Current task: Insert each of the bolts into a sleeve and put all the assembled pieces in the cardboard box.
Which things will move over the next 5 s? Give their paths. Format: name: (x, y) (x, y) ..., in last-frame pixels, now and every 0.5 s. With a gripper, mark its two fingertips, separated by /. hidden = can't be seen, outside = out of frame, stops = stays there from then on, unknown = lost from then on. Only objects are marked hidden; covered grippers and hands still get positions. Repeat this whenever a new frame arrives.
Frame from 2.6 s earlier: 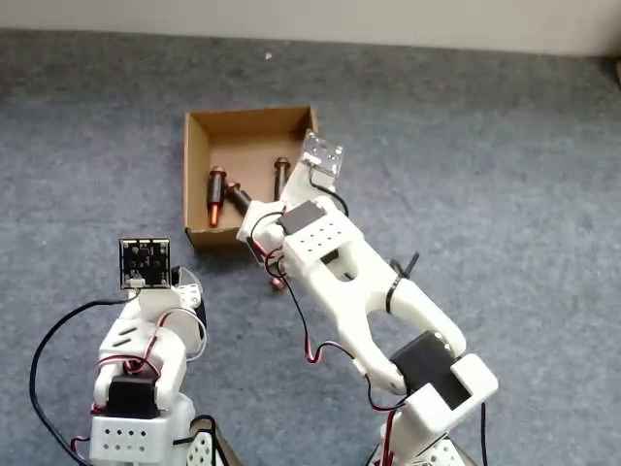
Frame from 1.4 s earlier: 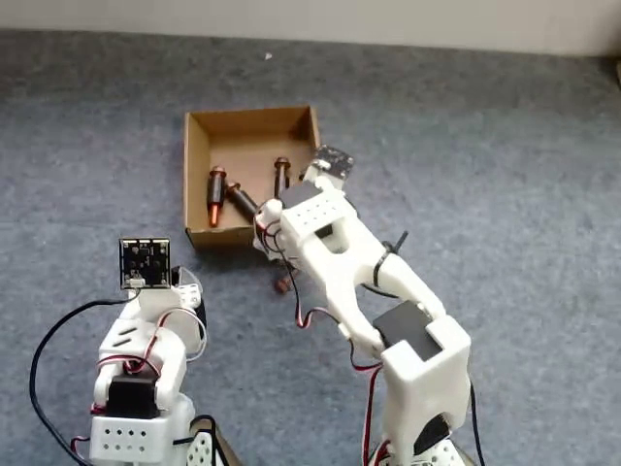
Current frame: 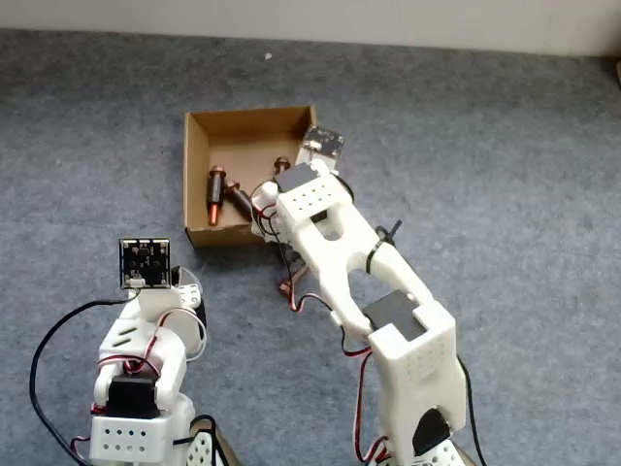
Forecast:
left gripper: (177, 268)/(184, 269) (179, 276)/(187, 278) (181, 284)/(190, 286) (195, 287)/(207, 292) (228, 280)/(248, 293) (260, 274)/(288, 294) (284, 266)/(316, 291) (289, 259)/(319, 283) (276, 251)/(308, 269) (219, 237)/(266, 241) (210, 247)/(248, 250)
right gripper: (297, 255)/(310, 246) (304, 258)/(317, 249) (310, 261)/(324, 253) (331, 262)/(345, 257) (371, 262)/(384, 261) (411, 261)/(424, 265) (436, 261)/(447, 268) stops

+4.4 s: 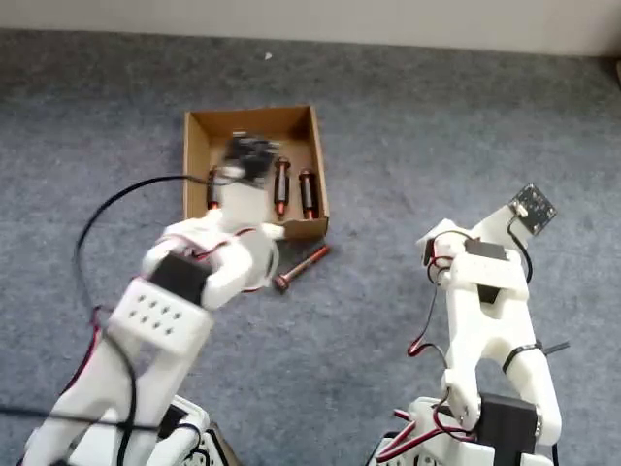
copper bolt: (302, 268) (302, 268) (302, 268) (303, 268) (304, 270) (292, 272) (258, 285) (225, 298) (231, 288) stops
left gripper: (225, 235)/(274, 239) (197, 248)/(236, 249) (262, 244)/(298, 254) (292, 249)/(321, 265) (299, 254)/(319, 268) (289, 257)/(302, 263) (249, 274)/(262, 272) (209, 293)/(225, 280) (196, 279)/(233, 254) (178, 267)/(212, 264) (192, 260)/(216, 276)

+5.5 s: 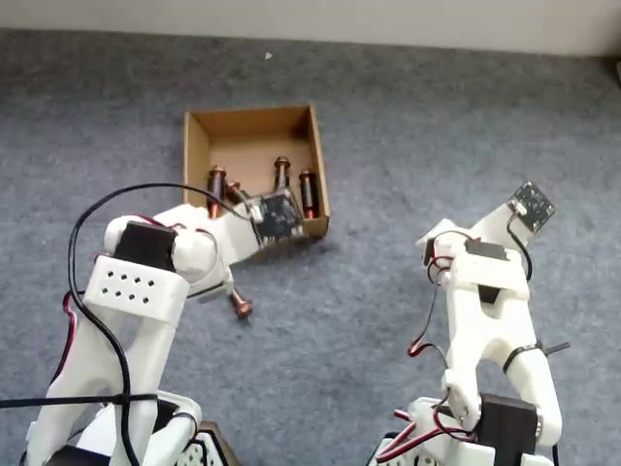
copper bolt: (231, 288) (231, 288) (231, 288) hidden hidden hidden hidden hidden hidden (253, 202) (257, 210)
left gripper: (207, 253)/(221, 287) (214, 259)/(222, 293) (222, 265)/(223, 298) (228, 271)/(229, 298) (234, 278)/(235, 296) (239, 281)/(242, 292) (241, 269)/(248, 279) (243, 253)/(255, 261) (243, 231)/(261, 236) (243, 209)/(266, 212) (247, 207)/(272, 209)
right gripper: (436, 258)/(447, 265) (435, 256)/(447, 262) (435, 253)/(446, 260) (435, 252)/(446, 259) (435, 252)/(446, 259) (432, 250)/(443, 257) (416, 240)/(428, 244) (392, 240)/(406, 241) (356, 254)/(373, 250) (319, 268)/(340, 259) (298, 276)/(319, 264)

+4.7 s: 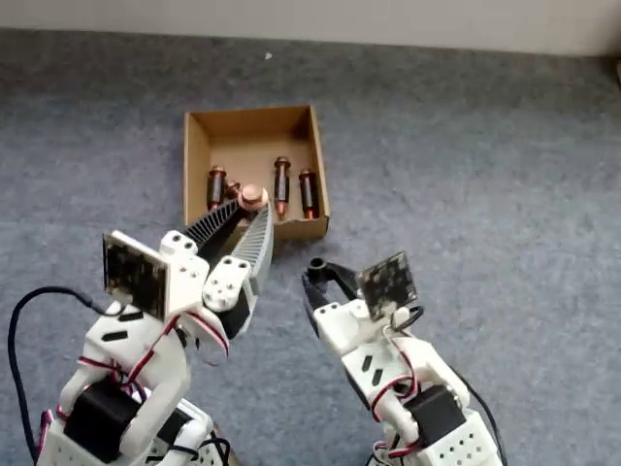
copper bolt: (253, 202) (259, 215) (265, 229) (270, 241) (273, 250) (286, 260) (310, 254) (309, 221) (288, 177) (263, 182) (247, 192)
black sleeve: (317, 273) (305, 277) (294, 280) (283, 283) (278, 282) (288, 277) (311, 264) (309, 231) (288, 187) (269, 194) (257, 207)
left gripper: (244, 200)/(269, 202) (250, 212)/(274, 214) (256, 224)/(279, 227) (262, 234)/(286, 239) (265, 241)/(297, 251) (244, 243)/(285, 260) (194, 253)/(236, 265) (170, 268)/(200, 273) (170, 282)/(183, 284) stops
right gripper: (305, 274)/(327, 263) (293, 278)/(313, 264) (281, 281)/(300, 266) (271, 284)/(289, 267) (268, 284)/(287, 268) (274, 275)/(298, 261) (296, 260)/(322, 249) (295, 227)/(321, 218) (274, 183)/(300, 175) (286, 174)/(303, 169) (326, 198)/(334, 197)

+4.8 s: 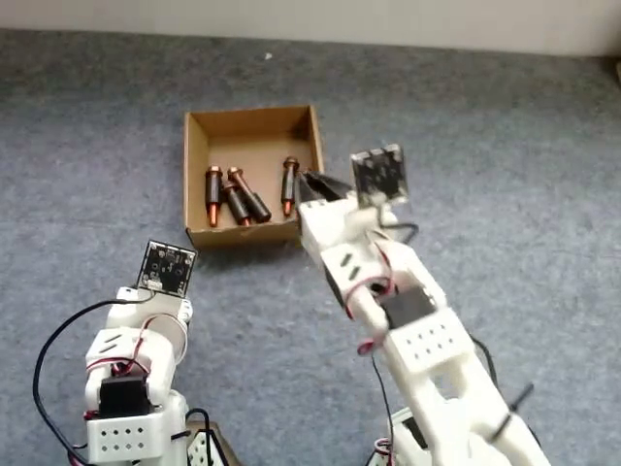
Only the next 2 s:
copper bolt with black sleeve: (289, 185) (283, 185) (278, 185) stops
left gripper: (170, 284)/(180, 286) (173, 283)/(183, 284) (181, 278)/(192, 280) (195, 292)/(206, 295) (196, 314)/(207, 317)
right gripper: (299, 174)/(309, 171) (348, 220)/(357, 220) (371, 243)/(379, 242) (368, 291)/(375, 288) (369, 326)/(377, 322)

